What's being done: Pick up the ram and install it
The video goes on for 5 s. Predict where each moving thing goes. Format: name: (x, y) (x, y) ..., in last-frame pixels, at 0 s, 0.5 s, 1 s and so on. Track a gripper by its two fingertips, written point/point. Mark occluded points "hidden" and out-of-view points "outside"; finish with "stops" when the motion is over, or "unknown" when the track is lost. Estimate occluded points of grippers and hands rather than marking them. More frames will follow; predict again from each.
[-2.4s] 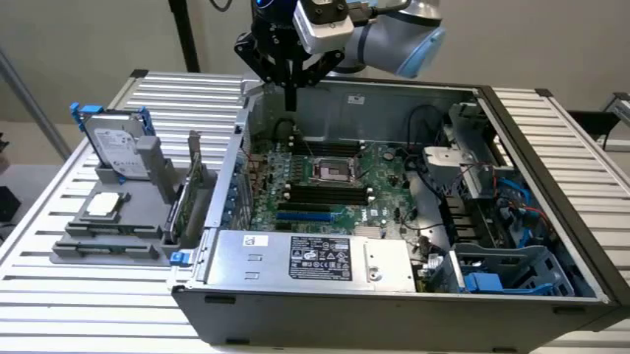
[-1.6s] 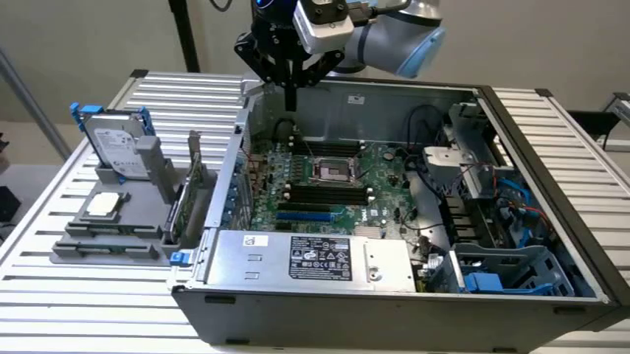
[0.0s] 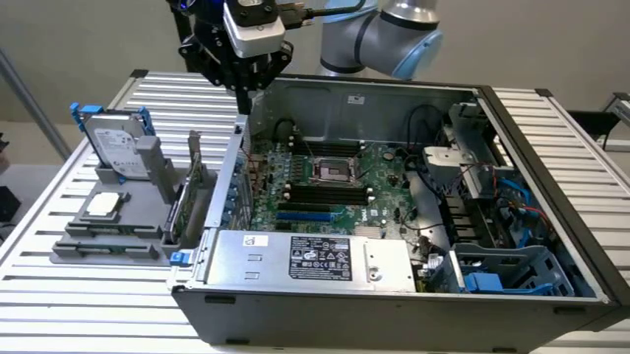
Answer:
gripper: (249, 110)/(248, 110) (231, 111)/(230, 111) (213, 113)/(212, 113) (194, 114)/(194, 114) (176, 115)/(175, 115) (157, 117)/(157, 117) (138, 118)/(137, 118) (118, 119)/(118, 119) (99, 120)/(98, 120) (78, 121)/(78, 121) (61, 122)/(61, 122)

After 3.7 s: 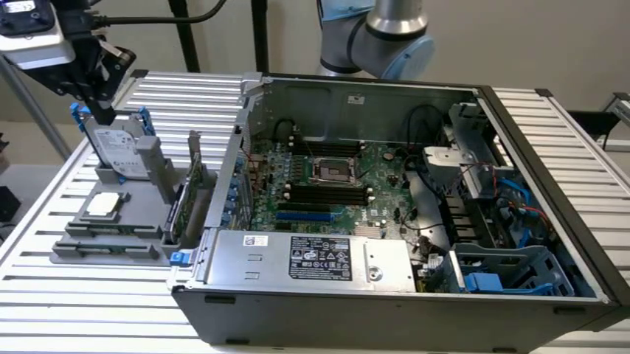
gripper: (110, 120)/(110, 120) (90, 121)/(90, 121) (71, 122)/(70, 122) (58, 122)/(58, 122) (56, 124)/(55, 124) (51, 131)/(50, 131) (53, 138)/(53, 138) (56, 145)/(55, 145) (56, 152)/(56, 152) (57, 157)/(57, 156) (57, 157)/(57, 157)

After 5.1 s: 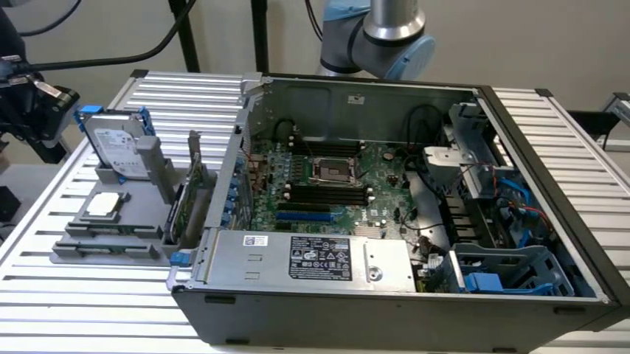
gripper: (57, 157)/(57, 157) (57, 157)/(57, 157) (57, 157)/(57, 157) (58, 158)/(57, 158) (58, 159)/(58, 159) (59, 161)/(58, 161) (60, 163)/(59, 163) (61, 165)/(60, 165) (62, 167)/(61, 167) stops

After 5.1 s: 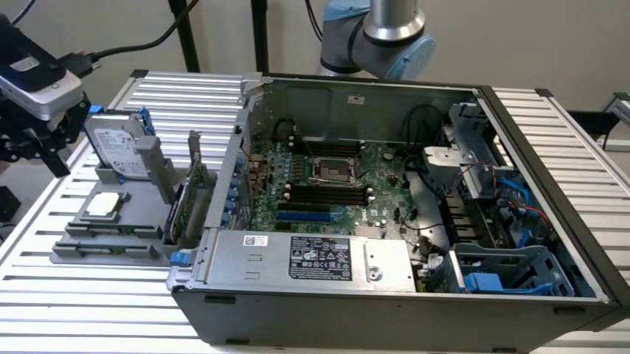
gripper: (63, 171)/(63, 171) (64, 172)/(63, 173) (64, 174)/(64, 174) (65, 175)/(64, 176) (65, 176)/(65, 176) (67, 176)/(66, 177) (68, 177)/(67, 177) (69, 177)/(68, 178) (70, 179)/(70, 179) (74, 182)/(74, 183) (77, 186)/(76, 186)

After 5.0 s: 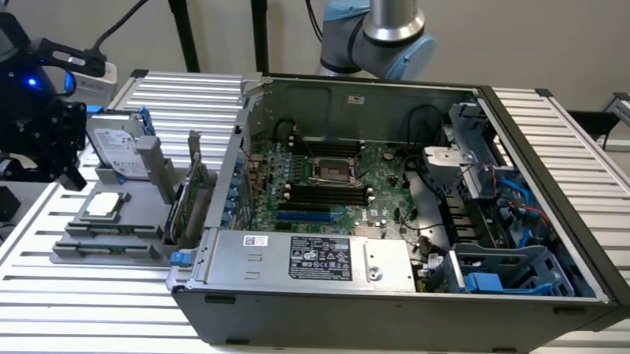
gripper: (77, 186)/(76, 186) (78, 189)/(77, 189) (76, 192)/(76, 192) (75, 196)/(74, 196) (76, 199)/(75, 199) (78, 200)/(74, 206) (81, 199)/(71, 216) (81, 200)/(71, 217) (83, 203)/(74, 219) (87, 207)/(77, 224) (89, 211)/(80, 228)

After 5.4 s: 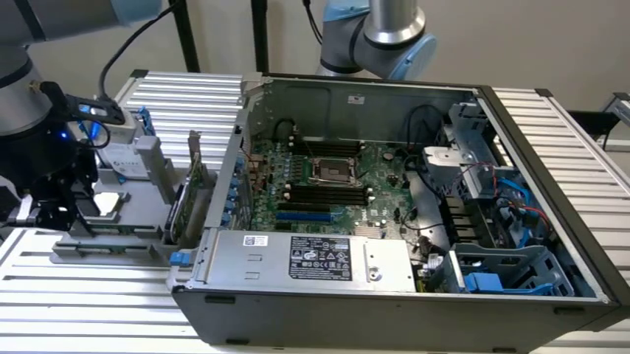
gripper: (91, 214)/(83, 231) (94, 219)/(86, 235) (97, 222)/(89, 239) (99, 226)/(93, 243) (102, 230)/(96, 246) (105, 232)/(99, 249) (106, 235)/(100, 251) (108, 238)/(102, 254) stops

